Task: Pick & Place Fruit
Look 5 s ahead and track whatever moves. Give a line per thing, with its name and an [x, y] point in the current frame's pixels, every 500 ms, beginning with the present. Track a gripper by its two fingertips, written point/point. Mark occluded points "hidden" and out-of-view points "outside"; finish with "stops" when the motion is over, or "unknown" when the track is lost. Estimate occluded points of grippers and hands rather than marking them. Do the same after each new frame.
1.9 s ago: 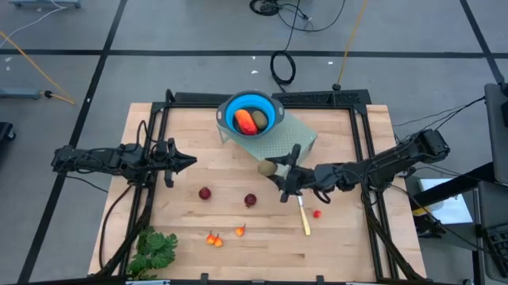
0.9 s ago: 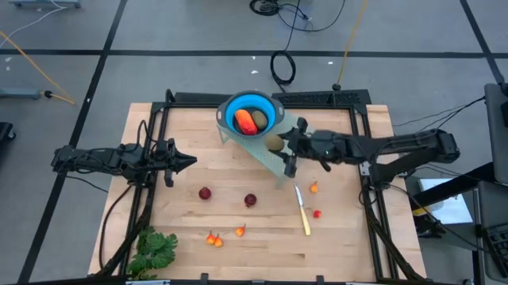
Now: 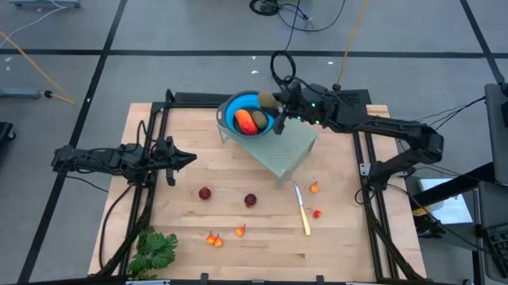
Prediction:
brown potato: [268, 100] [264, 104] [261, 108] [261, 111] [259, 114] [258, 116] [257, 117] [257, 120] [257, 127] stops
robot's right gripper: [261, 105]/[267, 96] [255, 109]/[259, 101] [257, 114]/[261, 105] [257, 119]/[261, 110] [254, 121]/[258, 112] [254, 122]/[258, 111] [254, 122]/[259, 111] [258, 118]/[263, 107] [268, 142]/[270, 130] [279, 160]/[279, 156] [287, 176]/[287, 175]

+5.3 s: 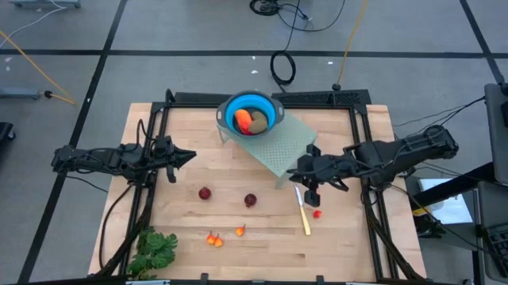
robot's right gripper: [291, 179]/[291, 179] [298, 180]/[298, 180] [318, 179]/[318, 179] [319, 182]/[321, 180] [318, 193]/[326, 187] [313, 193]/[325, 187] [309, 187]/[322, 184] [308, 189]/[320, 187] [311, 189]/[320, 187] [313, 189]/[320, 188] [312, 194]/[316, 193]

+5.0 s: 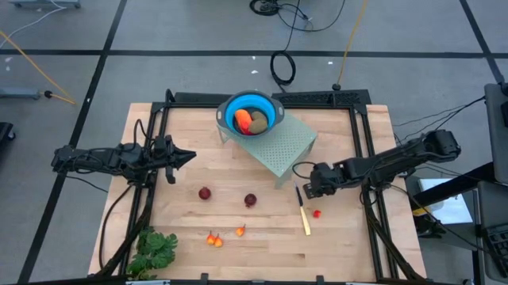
small orange pepper: hidden [298, 199] [289, 192] [278, 187] [266, 183] [259, 180] stops
robot's left gripper: [197, 154]/[197, 155] [196, 153]/[196, 155] [200, 152]/[200, 158] [208, 155]/[207, 162] [216, 161]/[214, 169] [231, 168]/[229, 178] [248, 171]/[246, 181] [258, 169]/[257, 179] [261, 168]/[260, 178] [261, 170]/[260, 176] [261, 173]/[261, 173]
robot's right gripper: [312, 194]/[316, 193] [295, 202]/[297, 201] [286, 197]/[286, 195] [277, 192]/[276, 187] [262, 186]/[262, 180] [257, 180]/[256, 173] stops

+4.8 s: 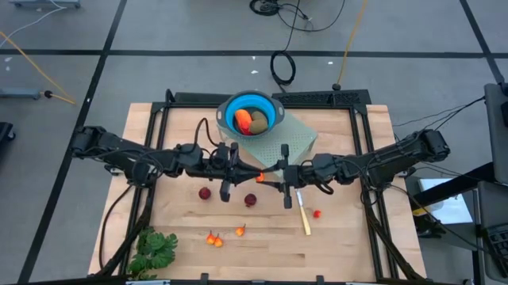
small orange pepper: [260, 177] [260, 178] [260, 179] [260, 180] [253, 168] [248, 147] [246, 132] [244, 124] [246, 110] [248, 102] [250, 98]
robot's left gripper: [261, 172]/[261, 173] [261, 173]/[261, 174] [261, 175]/[261, 175] [261, 175]/[261, 175] [254, 163]/[254, 163] [250, 143]/[250, 143] [247, 126]/[247, 126] [245, 118]/[245, 118] [248, 104]/[248, 104] [253, 94]/[253, 94] [254, 92]/[254, 92]
robot's right gripper: [257, 180]/[256, 173] [257, 181]/[256, 173] [257, 183]/[256, 172] [258, 187]/[258, 173] [262, 194]/[262, 184] [265, 197]/[265, 197] [273, 204]/[273, 204] [289, 199]/[289, 199] [306, 190]/[306, 190] [313, 188]/[313, 188] [316, 188]/[316, 188]

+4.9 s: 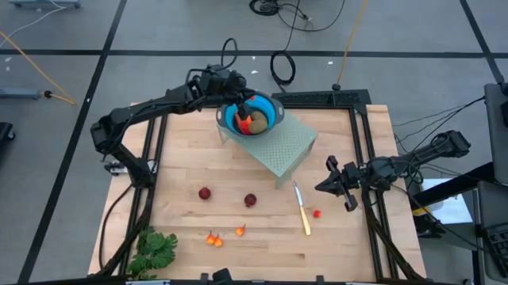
small orange pepper: [250, 97] [248, 101] [247, 105] [248, 110] [252, 112] stops
robot's left gripper: [254, 93]/[254, 93] [253, 96]/[253, 96] [250, 102]/[250, 102] [251, 103]/[251, 103] [256, 106]/[256, 106] [255, 106]/[256, 107] [254, 103]/[257, 108] [250, 92]/[254, 98] [241, 114]/[243, 117] [240, 142]/[240, 142] [235, 164]/[235, 164]

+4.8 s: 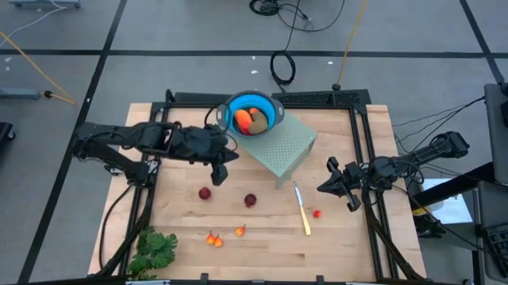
robot's left gripper: [238, 156]/[238, 156] [229, 171]/[229, 172] [213, 180]/[213, 180] [209, 188]/[209, 189] [209, 188]/[209, 188] [205, 185]/[206, 185] [195, 180]/[204, 183] [192, 185]/[207, 189] [193, 190]/[210, 193] stops
robot's right gripper: [318, 189]/[318, 189] [318, 189]/[318, 189] [318, 189]/[318, 189] [317, 190]/[317, 190] [316, 187]/[316, 187] [321, 178]/[321, 178] stops

